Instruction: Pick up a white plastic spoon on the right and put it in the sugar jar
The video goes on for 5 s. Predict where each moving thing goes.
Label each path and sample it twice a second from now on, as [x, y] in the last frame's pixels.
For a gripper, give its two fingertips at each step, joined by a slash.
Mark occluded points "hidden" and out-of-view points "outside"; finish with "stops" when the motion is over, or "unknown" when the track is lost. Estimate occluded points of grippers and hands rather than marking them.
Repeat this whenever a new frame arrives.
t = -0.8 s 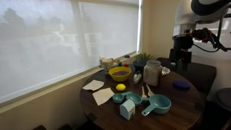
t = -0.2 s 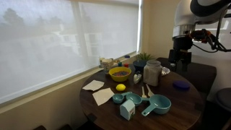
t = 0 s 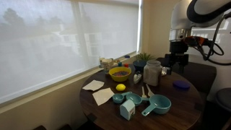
white plastic spoon: [150, 91] [150, 91] [150, 91] [150, 91] [150, 91] [150, 91] [150, 91] [150, 91] [150, 87] [151, 67] [151, 64]
gripper: [181, 73]/[170, 74] [171, 79]/[157, 81] [168, 82]/[154, 83] [163, 84]/[150, 85] [156, 88]/[148, 88] [153, 88]/[147, 88] [154, 88]/[145, 88] [150, 88]/[148, 89] [148, 84]/[146, 84] [151, 62]/[148, 62] [151, 60]/[149, 60]

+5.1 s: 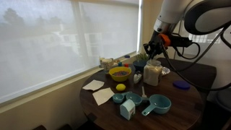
white plastic spoon: [152, 64] [157, 52] [157, 53] [154, 58] [153, 62] stops
gripper: [151, 59]/[149, 59] [155, 45]/[154, 45] [156, 48]/[154, 48] [153, 51]/[151, 52] [151, 53]/[150, 54] [150, 54]/[148, 55] [151, 59]/[149, 59] [154, 60]/[150, 61] [158, 55]/[148, 58] [161, 49]/[148, 51] [165, 42]/[151, 43]

